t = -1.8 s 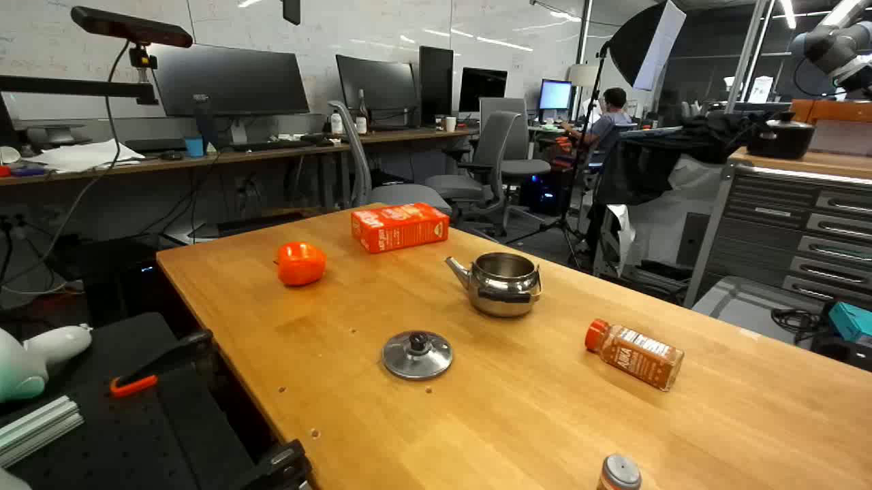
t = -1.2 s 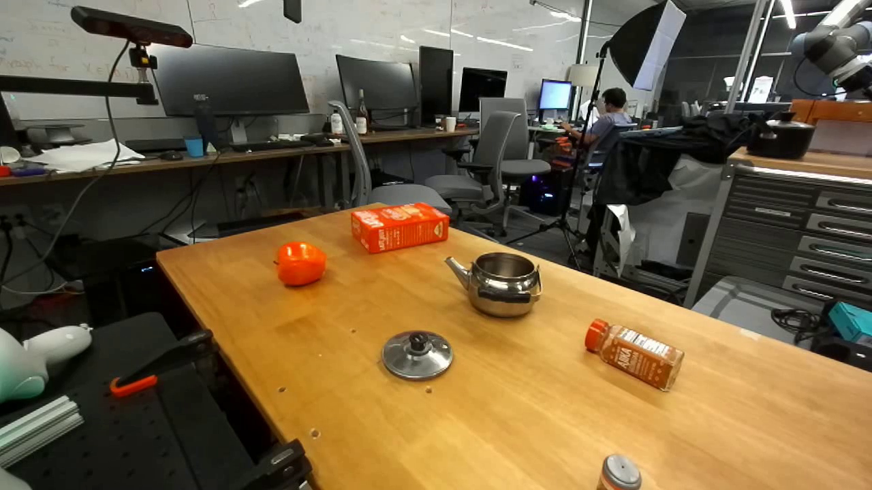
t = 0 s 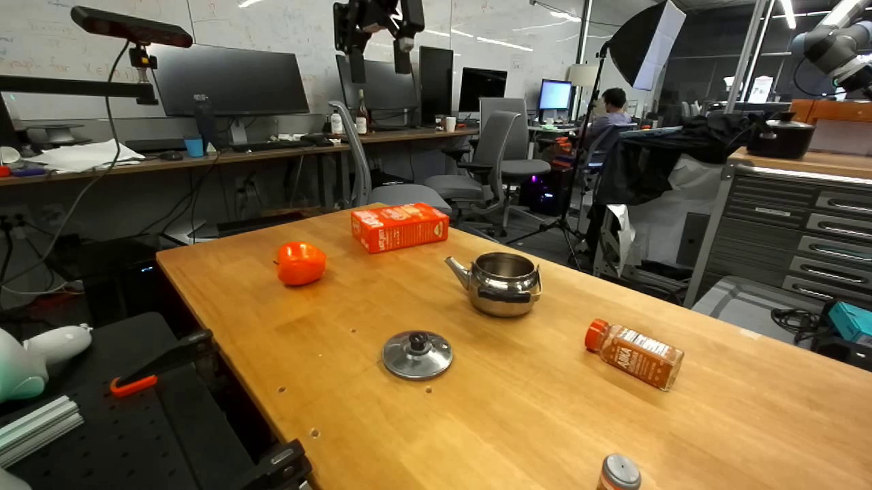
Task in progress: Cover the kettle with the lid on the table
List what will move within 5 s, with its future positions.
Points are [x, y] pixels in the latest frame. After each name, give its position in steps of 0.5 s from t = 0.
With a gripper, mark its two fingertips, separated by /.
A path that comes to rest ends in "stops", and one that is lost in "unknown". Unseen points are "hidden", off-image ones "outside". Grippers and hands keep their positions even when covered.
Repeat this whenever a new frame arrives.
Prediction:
gripper: [404, 72]/[362, 82] [409, 95]/[367, 101] [421, 132]/[380, 133] [432, 172]/[391, 168] [436, 202]/[397, 194] [434, 231]/[396, 220] [436, 262]/[397, 247] [442, 291]/[401, 273] [444, 309]/[403, 290] [449, 325]/[408, 304] [443, 344]/[403, 321]

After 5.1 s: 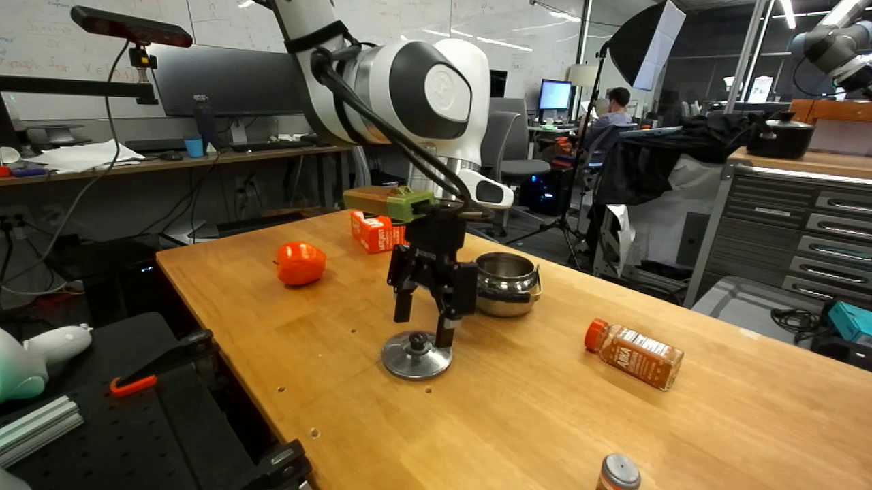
round steel lid with black knob: [417, 354] [417, 354] [417, 354] [422, 357] [426, 359] [427, 357] [429, 347] [428, 300] [435, 245] [457, 219] [478, 196]
gripper: [443, 346]/[403, 323] [443, 353]/[403, 330] [450, 351]/[409, 331] [446, 352]/[420, 340] [441, 349]/[429, 344] [442, 347]/[430, 342] [443, 335]/[431, 330] [442, 292]/[431, 288] [449, 234]/[438, 232] [471, 195]/[460, 194] [491, 184]/[481, 183]

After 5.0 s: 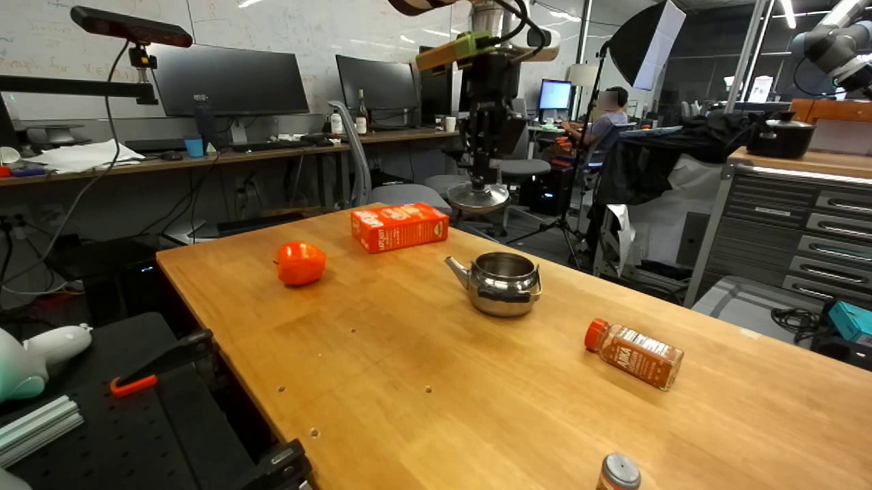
round steel lid with black knob: [478, 196] [500, 203] [508, 215] [509, 225] [510, 241] [508, 252] [507, 258] [506, 260] [504, 262] stops
gripper: [491, 184]/[481, 183] [515, 191]/[505, 190] [522, 206]/[512, 205] [523, 218]/[513, 216] [523, 235]/[513, 232] [522, 247]/[512, 244] [522, 250]/[512, 247] [519, 252]/[509, 249] [516, 255]/[507, 252] stops

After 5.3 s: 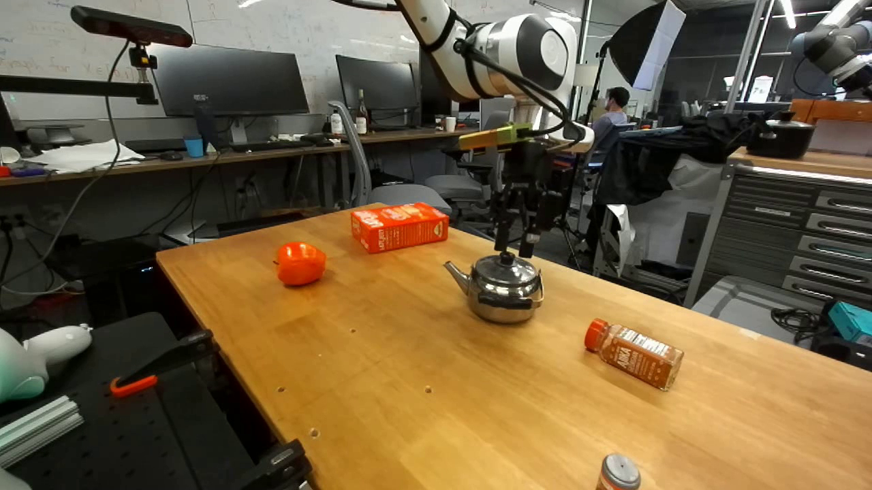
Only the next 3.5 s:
gripper: [526, 258]/[503, 253] [522, 223]/[488, 218] [501, 185]/[465, 184] [480, 176]/[440, 175] [432, 160]/[397, 144] [413, 154]/[377, 138] [412, 139]/[371, 130] [409, 142]/[368, 133]

